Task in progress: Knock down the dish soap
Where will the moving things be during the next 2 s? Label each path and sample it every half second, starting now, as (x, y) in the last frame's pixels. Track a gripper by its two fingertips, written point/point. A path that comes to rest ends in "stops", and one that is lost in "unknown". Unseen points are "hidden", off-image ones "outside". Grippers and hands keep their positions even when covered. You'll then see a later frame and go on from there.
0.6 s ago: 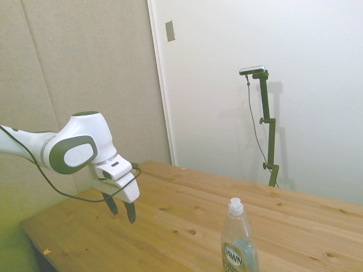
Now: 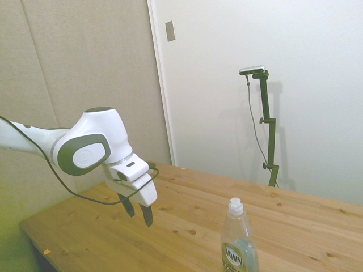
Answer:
clear Dawn dish soap bottle: (239, 245) (239, 245) (239, 245) (246, 245) (268, 248)
robot gripper: (132, 216)/(149, 226) (162, 242)/(172, 250) (201, 261)/(205, 263) (230, 253)/(233, 255) (247, 229)/(250, 231)

